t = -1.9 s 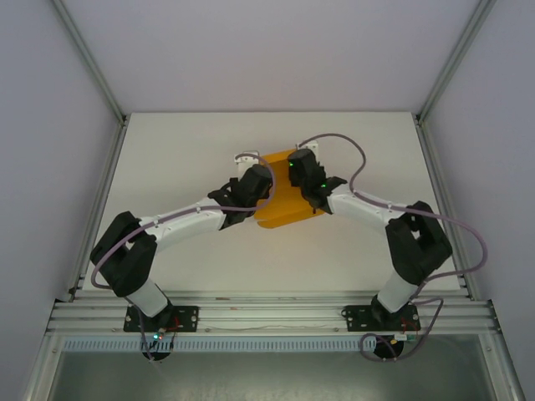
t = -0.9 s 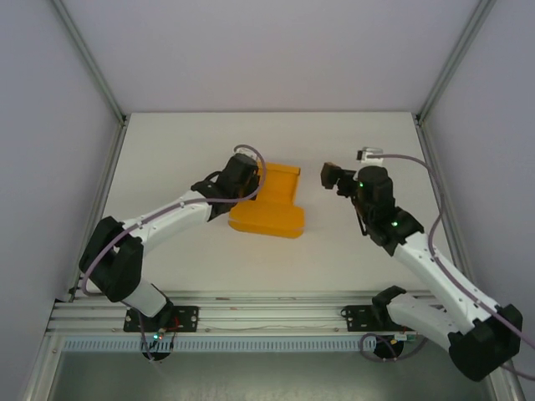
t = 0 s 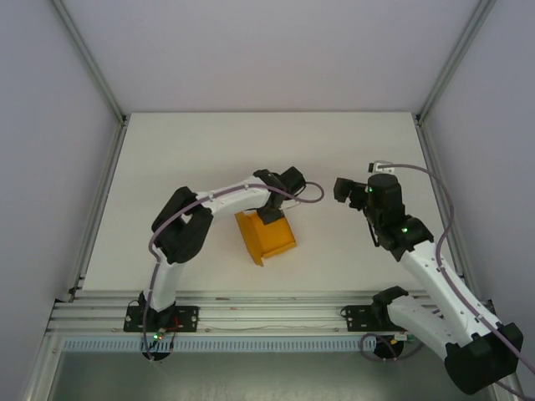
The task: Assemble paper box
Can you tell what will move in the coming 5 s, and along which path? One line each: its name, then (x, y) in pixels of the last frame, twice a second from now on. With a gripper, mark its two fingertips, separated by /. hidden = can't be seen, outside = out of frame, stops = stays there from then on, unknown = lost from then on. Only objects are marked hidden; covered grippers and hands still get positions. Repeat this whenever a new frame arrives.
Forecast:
orange paper box: (264, 233) (266, 222) (268, 222) (267, 222) (267, 222) (267, 222) (268, 220) (262, 203) (264, 184) (273, 188) (273, 193)
robot's left gripper: (266, 209)/(267, 210) (273, 205)/(274, 207) (279, 194)/(279, 210) (280, 162)/(285, 193) (206, 152)/(238, 160) (190, 191)/(221, 192) (189, 197)/(220, 198) (190, 198)/(221, 199) (186, 198)/(217, 197) (185, 196)/(217, 195) (191, 191)/(222, 191)
robot's right gripper: (337, 183)/(369, 181) (334, 185)/(365, 184) (335, 185)/(366, 185) (335, 187)/(366, 183) (295, 191)/(309, 175) (275, 208)/(278, 194) (276, 212)/(278, 204) (273, 202)/(274, 202) (285, 198)/(285, 198) (293, 209)/(294, 209) (285, 215)/(299, 211)

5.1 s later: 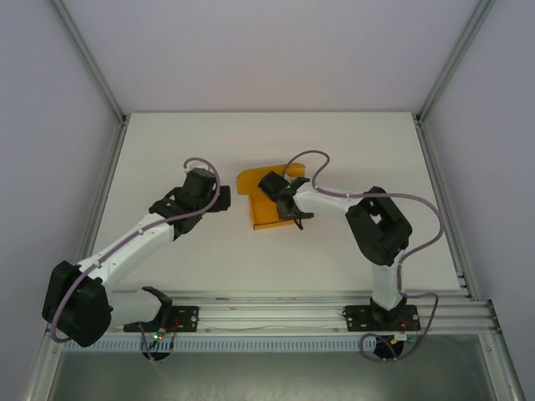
orange paper box: (273, 194) (273, 194) (273, 193) (271, 185) (268, 175) (267, 175) (268, 170) (283, 171) (278, 193) stops
robot's left gripper: (192, 190)/(223, 191) (202, 187)/(232, 191) (204, 186)/(234, 191) (192, 188)/(223, 188) (233, 173)/(257, 181) (233, 167)/(258, 178) (221, 172)/(250, 182) (177, 191)/(209, 188) (180, 192)/(212, 189) (183, 191)/(215, 189) (188, 193)/(219, 192)
robot's right gripper: (284, 214)/(300, 210) (283, 201)/(301, 196) (285, 209)/(289, 208) (289, 202)/(290, 202) (268, 180)/(269, 179) (262, 178)/(263, 177) (275, 172)/(276, 171) (300, 178)/(301, 178) (295, 212)/(296, 211) (289, 208)/(304, 205) (296, 204)/(306, 203)

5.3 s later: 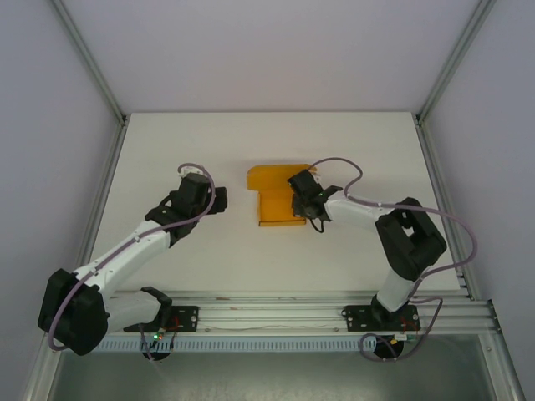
orange paper box: (283, 193) (282, 186) (280, 184) (279, 181) (277, 183) (275, 183) (273, 179) (270, 175) (272, 182) (275, 196) (282, 198)
robot's left gripper: (189, 192)/(220, 191) (191, 191)/(222, 191) (191, 190)/(222, 190) (188, 187)/(219, 187) (186, 186)/(218, 184) (196, 183)/(227, 182) (232, 177)/(256, 184) (235, 176)/(259, 186) (195, 188)/(225, 189) (176, 192)/(208, 190) (176, 193)/(208, 191)
robot's right gripper: (296, 207)/(300, 206) (295, 204)/(297, 204) (294, 203)/(295, 203) (294, 204)/(295, 203) (299, 203)/(300, 203) (287, 179)/(288, 179) (277, 179)/(277, 178) (274, 174)/(274, 173) (286, 178)/(286, 177) (295, 206)/(296, 206) (297, 212)/(302, 210)

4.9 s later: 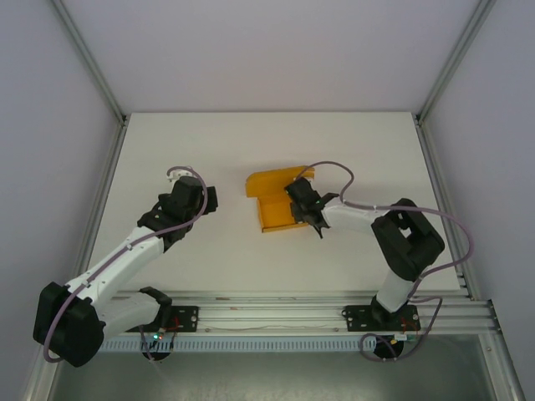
orange paper box: (282, 197) (283, 200) (283, 192) (286, 190) (286, 192) (285, 188) (283, 180) (282, 172) (282, 174) (278, 165) (286, 162)
robot's left gripper: (176, 193)/(208, 191) (178, 193)/(209, 191) (179, 194)/(210, 191) (179, 194)/(211, 191) (196, 187)/(226, 189) (207, 183)/(236, 187) (208, 184)/(237, 189) (208, 181)/(237, 185) (240, 165)/(264, 178) (238, 153)/(264, 169) (237, 153)/(263, 170)
robot's right gripper: (297, 210)/(301, 208) (301, 215)/(301, 215) (300, 209)/(301, 209) (302, 208)/(303, 207) (290, 203)/(307, 200) (296, 202)/(314, 198) (305, 208)/(305, 208) (292, 180)/(292, 180) (273, 180)/(274, 180) (269, 173)/(270, 172) (270, 168)/(274, 166)

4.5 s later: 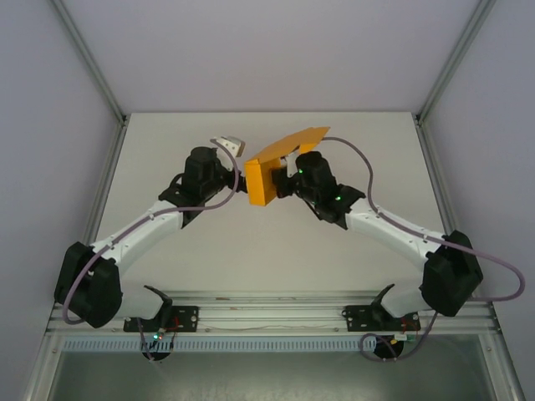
orange paper box: (278, 165) (286, 162) (289, 161) (287, 177) (287, 187) (289, 195) (290, 200) (290, 200) (292, 199) (298, 193) (301, 189)
robot's left gripper: (238, 153)/(263, 169) (237, 153)/(263, 170) (243, 154)/(269, 173) (210, 169)/(241, 179) (189, 181)/(222, 187) (195, 183)/(227, 190) (200, 184)/(231, 192) (203, 185)/(233, 192) stops
robot's right gripper: (269, 172)/(270, 171) (270, 169)/(274, 166) (275, 168)/(277, 167) (294, 177)/(295, 176) (300, 206)/(302, 205) (305, 225)/(309, 224) (301, 221)/(313, 217) (301, 208)/(313, 206) (302, 218)/(308, 217) (312, 213)/(313, 212) (317, 211)/(317, 211)

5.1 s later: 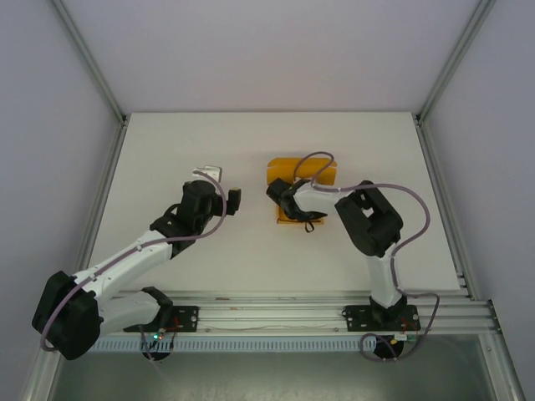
orange paper box: (301, 189) (298, 196) (298, 196) (298, 196) (298, 195) (298, 191) (294, 179) (294, 176) (294, 178) (294, 182) (293, 185)
robot's left gripper: (204, 182)/(235, 189) (207, 182)/(237, 189) (216, 178)/(245, 188) (252, 157)/(273, 178) (270, 169)/(275, 179) (274, 174)/(274, 174) (277, 158)/(278, 158) (276, 157)/(277, 157) (276, 163)/(277, 163) (279, 166)/(280, 166) (280, 176)/(281, 176)
robot's right gripper: (317, 211)/(318, 211) (306, 215)/(315, 212) (305, 198)/(330, 192) (314, 178)/(329, 158) (320, 182)/(321, 180) (321, 181)/(321, 180) (317, 167)/(318, 167) (311, 162)/(313, 162) (307, 169)/(308, 169) (309, 175)/(310, 175) (312, 182)/(313, 182)

